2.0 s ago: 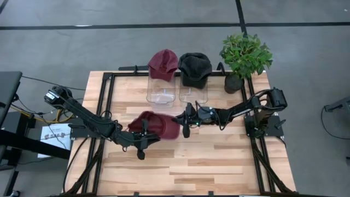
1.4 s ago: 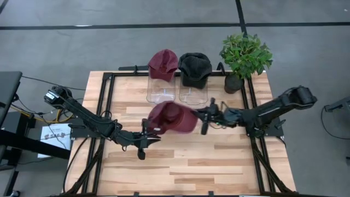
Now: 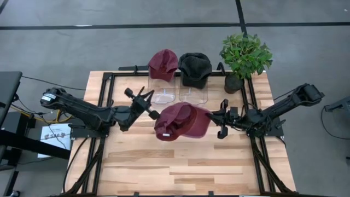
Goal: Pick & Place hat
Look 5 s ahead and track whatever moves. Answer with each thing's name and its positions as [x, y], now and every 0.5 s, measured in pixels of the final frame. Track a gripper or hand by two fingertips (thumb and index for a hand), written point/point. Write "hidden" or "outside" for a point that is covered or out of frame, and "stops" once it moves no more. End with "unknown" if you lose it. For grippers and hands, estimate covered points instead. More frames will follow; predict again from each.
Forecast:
maroon baseball cap: [182, 121] [182, 115] [183, 111] [184, 110] [185, 110] [186, 110] [186, 112] [184, 118] [183, 118] [184, 116] [185, 113]
robot's left gripper: [153, 90]/[153, 91] [160, 84]/[160, 84] [174, 75]/[174, 75] [166, 73]/[166, 73] [165, 88]/[165, 88] [162, 89]/[162, 89] [162, 88]/[162, 88] [170, 89]/[170, 89] [168, 75]/[168, 75] [170, 82]/[170, 82] [161, 103]/[161, 103]
robot's right gripper: [206, 113]/[206, 113] [203, 110]/[203, 110] [199, 110]/[199, 110] [204, 110]/[204, 110] [204, 111]/[204, 111] [206, 113]/[206, 113] [207, 109]/[207, 109] [205, 115]/[205, 115] [204, 119]/[204, 118] [205, 111]/[205, 111] [208, 115]/[208, 114]

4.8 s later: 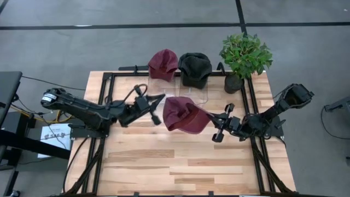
maroon baseball cap: [185, 115] [185, 111] [179, 105] [180, 93] [182, 75] [181, 71] [177, 71] [176, 72] [175, 74] [169, 69] [169, 73]
robot's left gripper: [166, 93]/[166, 93] [157, 109]/[157, 109] [159, 111]/[159, 111] [161, 104]/[160, 107] [178, 95]/[179, 101] [181, 88]/[183, 94] [181, 85]/[182, 88] [182, 87]/[182, 87] [182, 88]/[182, 88] [171, 81]/[171, 81] [162, 81]/[163, 81]
robot's right gripper: [207, 114]/[207, 114] [208, 111]/[208, 111] [206, 106]/[206, 106] [209, 101]/[209, 101] [211, 82]/[211, 81] [208, 80]/[208, 80] [204, 85]/[204, 85] [203, 86]/[203, 86] [196, 88]/[201, 83] [195, 89]/[203, 79] [195, 87]/[203, 77]

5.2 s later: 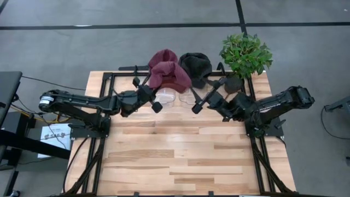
maroon baseball cap: [170, 77] [170, 84] [171, 89] [172, 89] [173, 88] [174, 86] [176, 82] [173, 78] [166, 79] [162, 80] [162, 73]
robot's left gripper: [161, 85]/[161, 85] [159, 91]/[160, 91] [161, 96]/[161, 96] [161, 96]/[162, 96] [161, 96]/[162, 96] [161, 95]/[162, 97] [151, 86]/[156, 91] [137, 91]/[140, 98] [133, 99]/[135, 106] stops
robot's right gripper: [190, 86]/[199, 76] [184, 82]/[190, 71] [176, 81]/[181, 71] [172, 84]/[175, 74] [176, 72]/[176, 71] [175, 73]/[175, 73] [176, 72]/[176, 72] [172, 67]/[172, 67] [162, 68]/[162, 68] [159, 70]/[159, 70] [160, 62]/[160, 62]

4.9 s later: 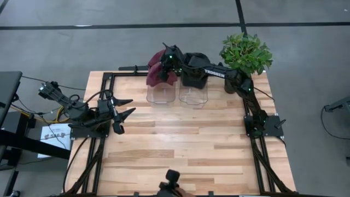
maroon baseball cap: [162, 74] [162, 70] [161, 71] [162, 71] [162, 71] [163, 72] [163, 73] [162, 72] [161, 75] [162, 82] [162, 86]
human hand: [173, 195]/[177, 188] [176, 188]/[181, 179] [176, 186]/[182, 176] [177, 185]/[183, 175] [178, 185]/[185, 175] [179, 186]/[185, 175] [180, 184]/[187, 173] [182, 179]/[190, 169] outside outside outside
robot's left gripper: [133, 100]/[136, 108] [137, 107]/[140, 114] [140, 110]/[142, 117] [143, 110]/[145, 116] stops
robot's right gripper: [160, 65]/[160, 65] [164, 58]/[164, 58] [162, 61]/[164, 58] [163, 61]/[166, 55] [164, 62]/[168, 55] [165, 60]/[169, 52] [166, 63]/[169, 56] [166, 56]/[170, 48] [169, 49]/[174, 42] [165, 76]/[166, 67] [161, 95]/[161, 85]

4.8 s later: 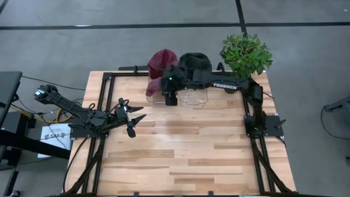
maroon baseball cap: [162, 87] [162, 83] [161, 76] [161, 82] [161, 88] [161, 88] [161, 79] [162, 72] stops
human hand: outside outside [179, 182]/[185, 176] [180, 182]/[186, 177] outside outside [179, 195]/[184, 189] [178, 185]/[184, 179] [179, 180]/[185, 173] [180, 187]/[185, 180] outside
robot's left gripper: [144, 108]/[146, 115] [144, 108]/[146, 114] [144, 109]/[146, 115] [144, 109]/[146, 115] [144, 109]/[146, 115] [146, 113]/[147, 120] [146, 111]/[147, 117] [146, 110]/[147, 116] [146, 108]/[148, 114] [146, 108]/[148, 114] [148, 117]/[147, 124]
robot's right gripper: [162, 93]/[162, 84] [162, 95]/[162, 90] [163, 60]/[163, 60] [173, 47]/[173, 47] [160, 63]/[160, 63] [162, 100]/[162, 100] [165, 73]/[165, 73] [168, 58]/[168, 58] [168, 58]/[168, 58] [169, 61]/[169, 61] [168, 73]/[168, 73]

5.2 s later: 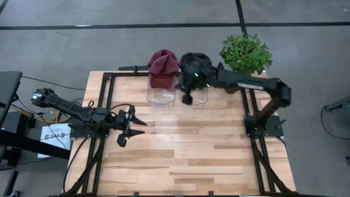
robot's left gripper: [147, 125]/[145, 132] [147, 118]/[147, 124] [143, 120]/[143, 126] stops
robot's right gripper: [173, 86]/[173, 86] [201, 115]/[201, 115] [217, 120]/[217, 120] [220, 124]/[220, 124] stops

